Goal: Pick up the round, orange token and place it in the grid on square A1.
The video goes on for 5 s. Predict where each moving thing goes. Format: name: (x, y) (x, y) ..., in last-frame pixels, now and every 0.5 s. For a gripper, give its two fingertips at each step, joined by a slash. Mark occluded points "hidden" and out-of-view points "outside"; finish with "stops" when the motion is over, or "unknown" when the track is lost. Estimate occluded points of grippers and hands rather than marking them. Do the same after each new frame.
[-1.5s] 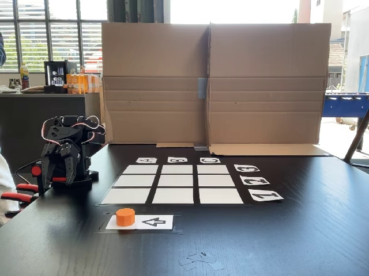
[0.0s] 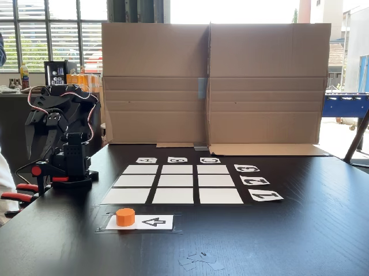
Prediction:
round orange token: (125, 217) (125, 217) (125, 217) (125, 217) (125, 217) (125, 217) (125, 217) (125, 217) (125, 217) (123, 213) (119, 198)
black robot gripper: (29, 159)/(50, 157) (48, 158)/(76, 154) (66, 158)/(101, 151) (81, 176)/(115, 170) (97, 194)/(129, 189) (112, 212)/(143, 208) (113, 215)/(144, 212) (114, 218)/(144, 217) (115, 219)/(139, 219) (114, 215)/(135, 215) (111, 200)/(131, 200)

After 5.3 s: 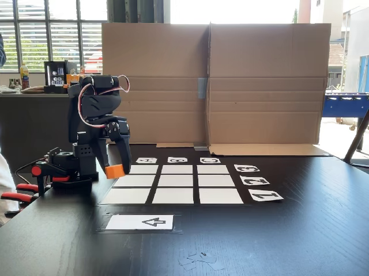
round orange token: (115, 171) (107, 148) (103, 152) (105, 158) (107, 164) (112, 172) (117, 180) (122, 187) (123, 189) stops
black robot gripper: (107, 175)/(127, 174) (99, 153)/(118, 151) (94, 155)/(113, 154) (96, 162)/(115, 160) (99, 168)/(117, 166) (103, 176)/(121, 173) (108, 184)/(126, 180) (114, 192)/(131, 188) (115, 193)/(132, 189) (117, 195)/(134, 190) (116, 195)/(137, 190)

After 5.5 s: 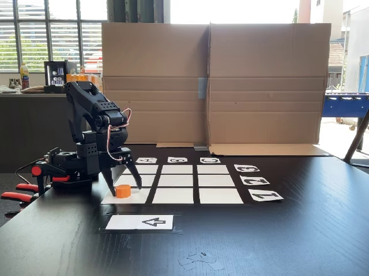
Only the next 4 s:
black robot gripper: (114, 196)/(140, 189) (116, 188)/(142, 180) (115, 159)/(142, 150) (82, 120)/(114, 112) (39, 120)/(70, 109) (40, 158)/(65, 152) (41, 175)/(59, 172) (43, 184)/(53, 184) (45, 187)/(51, 187)

